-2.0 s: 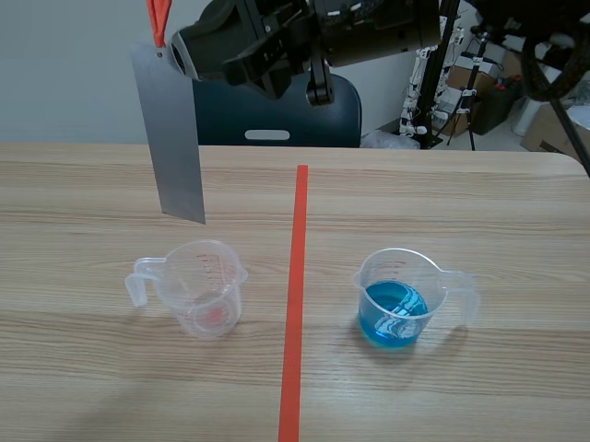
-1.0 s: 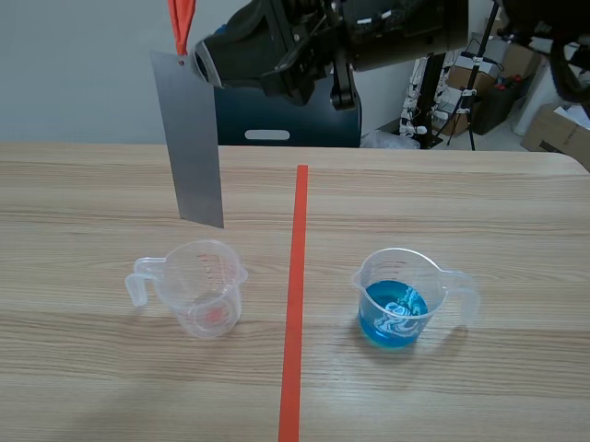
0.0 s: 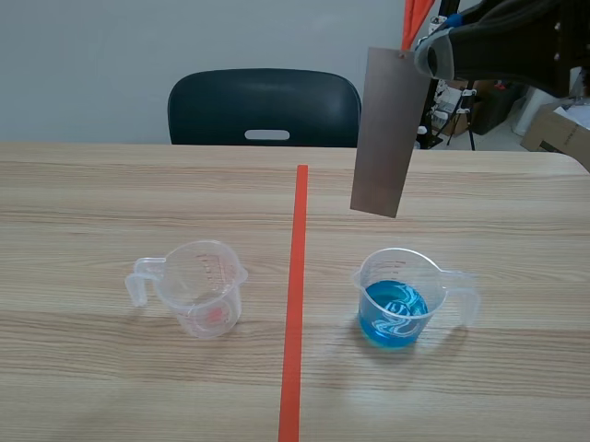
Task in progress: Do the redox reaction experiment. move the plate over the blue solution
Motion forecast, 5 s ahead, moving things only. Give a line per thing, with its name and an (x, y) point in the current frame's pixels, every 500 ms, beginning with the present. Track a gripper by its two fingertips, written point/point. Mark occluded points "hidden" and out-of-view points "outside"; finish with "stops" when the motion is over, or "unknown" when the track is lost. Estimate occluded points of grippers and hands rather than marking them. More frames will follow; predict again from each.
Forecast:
metal plate with red ribbon: (387, 131) (447, 110) (472, 122) (471, 149) (460, 143) (456, 142) (455, 156) (446, 160) stops
robot's left gripper: outside outside outside outside outside (69, 280)/(69, 280) (127, 319)/(127, 319) (146, 305)/(146, 305) (175, 289)/(175, 289) (222, 258)/(222, 258) (289, 239)/(289, 239)
robot's right gripper: (431, 50)/(431, 50) (504, 23)/(504, 23) (540, 46)/(540, 45) (532, 58)/(532, 57) (524, 59)/(524, 58) (516, 63)/(516, 62) (511, 79)/(511, 78) (504, 84)/(505, 83) (505, 77)/(505, 76) (505, 80)/(505, 79) (505, 83)/(505, 82)

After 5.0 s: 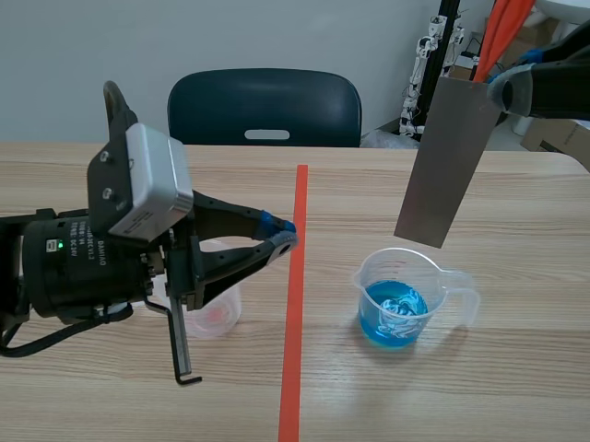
robot's left gripper: (289, 239)/(289, 239) (306, 240)/(306, 240) (317, 248)/(317, 248) (315, 263)/(315, 263) (326, 258)/(326, 258) stops

